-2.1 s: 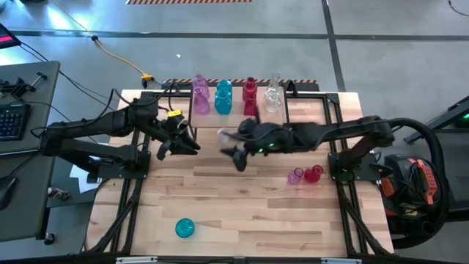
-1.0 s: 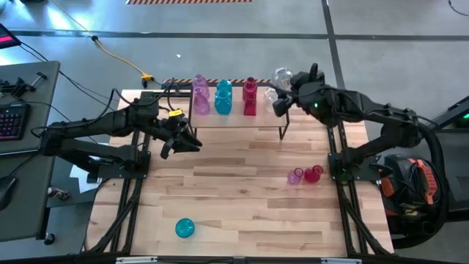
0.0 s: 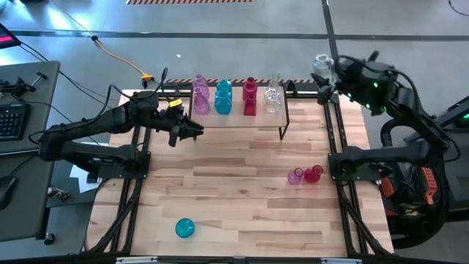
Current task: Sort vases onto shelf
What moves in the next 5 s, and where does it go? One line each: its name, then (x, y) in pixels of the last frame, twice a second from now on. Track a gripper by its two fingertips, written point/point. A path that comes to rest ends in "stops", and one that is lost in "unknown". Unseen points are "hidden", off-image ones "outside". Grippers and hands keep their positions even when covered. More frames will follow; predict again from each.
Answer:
clear glass vase: (323, 69) (308, 90) (293, 111) (284, 120) (279, 122) (274, 123) (273, 119) (273, 116) stops
robot's left gripper: (204, 129)/(204, 132) (203, 120)/(204, 123) stops
robot's right gripper: (312, 72)/(324, 63) (300, 100)/(307, 92) (283, 117)/(288, 108) (274, 121)/(284, 115) (264, 124)/(276, 119) (264, 121)/(276, 118) (264, 116)/(276, 114) (264, 113)/(276, 111) stops

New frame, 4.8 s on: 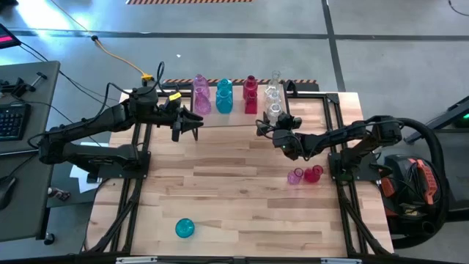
robot's right gripper: (264, 112)/(278, 109) (265, 111)/(279, 109) (264, 108)/(279, 107) (263, 106)/(279, 104) (266, 107)/(284, 105) (268, 104)/(286, 102) (272, 101)/(289, 98) (268, 130)/(282, 121) (264, 130)/(278, 120) (264, 126)/(277, 117) (264, 124)/(277, 116)

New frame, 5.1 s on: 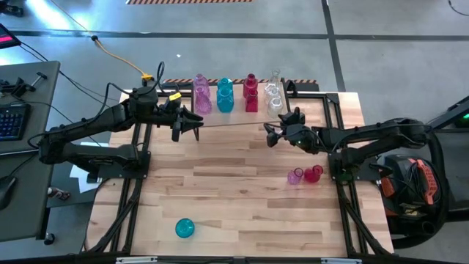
robot's right gripper: (264, 124)/(277, 115) (263, 129)/(276, 120) (273, 126)/(281, 110) (290, 120)/(299, 106) (291, 132)/(299, 120) (299, 141)/(307, 132) (316, 156)/(328, 150) (316, 162)/(331, 156) (319, 165)/(334, 157) (317, 168)/(333, 161) (316, 171)/(331, 164)

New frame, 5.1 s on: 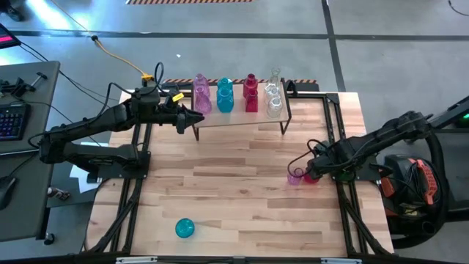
round red vase: (313, 175) (313, 175) (313, 176) (315, 176) (317, 173) (319, 170) (317, 168) (314, 158) (302, 153) (287, 148) (269, 141)
robot's right gripper: (316, 172)/(331, 165) (316, 173)/(327, 168) (319, 173)/(322, 171) (321, 172)/(321, 172) (323, 169)/(323, 169) (322, 168)/(322, 168) (320, 167)/(320, 167) (318, 155)/(318, 155) (311, 150)/(311, 150) (293, 143)/(293, 143) (273, 137)/(273, 137)

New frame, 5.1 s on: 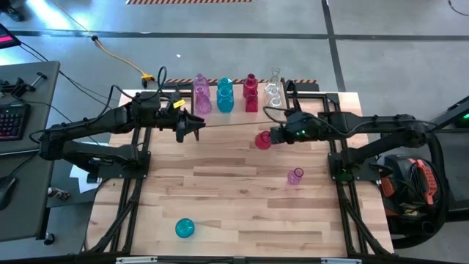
round red vase: (265, 139) (257, 125) (256, 123) (255, 121) (256, 134) (264, 179) (273, 214) (275, 223) stops
robot's left gripper: (205, 121)/(206, 124) (205, 125)/(206, 128) (204, 127)/(205, 131) (204, 127)/(205, 131) (203, 129)/(204, 133) stops
robot's right gripper: (270, 135)/(270, 135) (262, 121)/(262, 121) (258, 113)/(258, 113) (256, 111)/(256, 111) (255, 109)/(255, 109) (254, 111)/(254, 111) (253, 136)/(253, 136) (264, 172)/(265, 171) (263, 199)/(272, 195) (266, 220)/(275, 214) (265, 220)/(274, 214)

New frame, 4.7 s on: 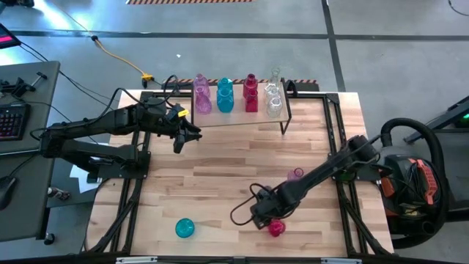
round red vase: (274, 225) (276, 223) (275, 220) (272, 218) (267, 204) (261, 174) (256, 138) (255, 100) (270, 77) (274, 97) (267, 121)
robot's right gripper: (266, 221)/(275, 215) (265, 219)/(274, 213) (266, 212)/(271, 210) (267, 212)/(271, 209) (263, 202)/(267, 199) (252, 165)/(257, 162) (248, 129)/(253, 127) (250, 95)/(255, 93) (266, 61)/(271, 59) (280, 83)/(283, 81) (266, 113)/(268, 110)

